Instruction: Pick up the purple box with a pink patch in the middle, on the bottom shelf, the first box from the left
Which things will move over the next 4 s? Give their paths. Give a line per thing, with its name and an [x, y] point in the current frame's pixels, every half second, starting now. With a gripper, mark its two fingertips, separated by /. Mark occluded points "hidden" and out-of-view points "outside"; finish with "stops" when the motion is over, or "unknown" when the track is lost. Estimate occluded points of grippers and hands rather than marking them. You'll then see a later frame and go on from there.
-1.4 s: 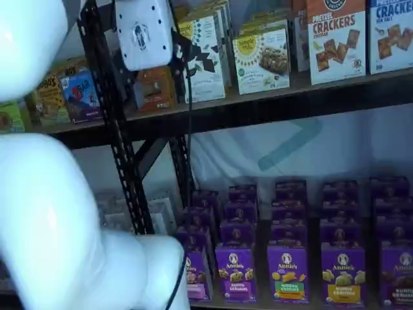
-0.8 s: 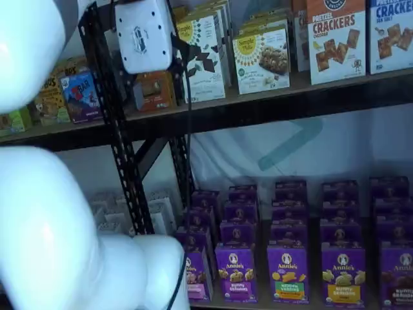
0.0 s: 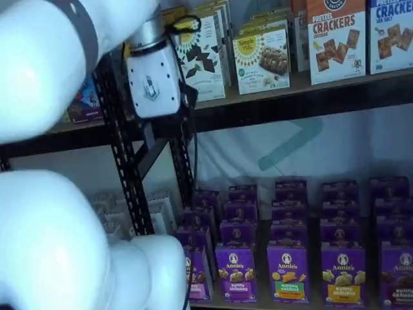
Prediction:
gripper: [152, 143]/[186, 139] [156, 172]/[189, 170] [160, 196]/[192, 197] [167, 214]/[197, 214] [176, 231]/[206, 230] [177, 239]/[206, 241] [178, 240]/[205, 242] [180, 241]/[206, 242] [178, 240]/[202, 240]

